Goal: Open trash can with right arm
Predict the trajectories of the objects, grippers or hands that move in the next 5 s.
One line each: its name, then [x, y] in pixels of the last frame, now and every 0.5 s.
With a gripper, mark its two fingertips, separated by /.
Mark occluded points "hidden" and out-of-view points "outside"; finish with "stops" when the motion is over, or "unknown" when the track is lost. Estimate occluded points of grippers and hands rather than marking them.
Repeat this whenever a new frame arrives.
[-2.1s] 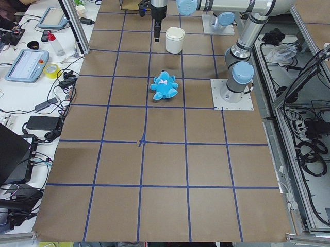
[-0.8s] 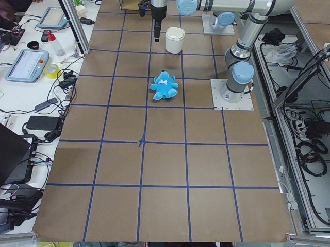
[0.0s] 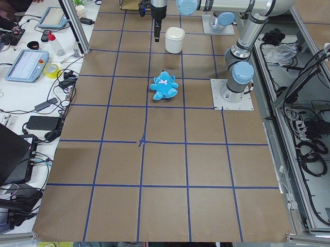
robot's right gripper: outside outside [166, 7]/[168, 1] [174, 20]/[174, 19] [173, 30]/[173, 30] [173, 29]/[173, 29] [175, 30]/[175, 30] [175, 30]/[175, 30] [175, 22]/[175, 22] [170, 9]/[170, 9] outside

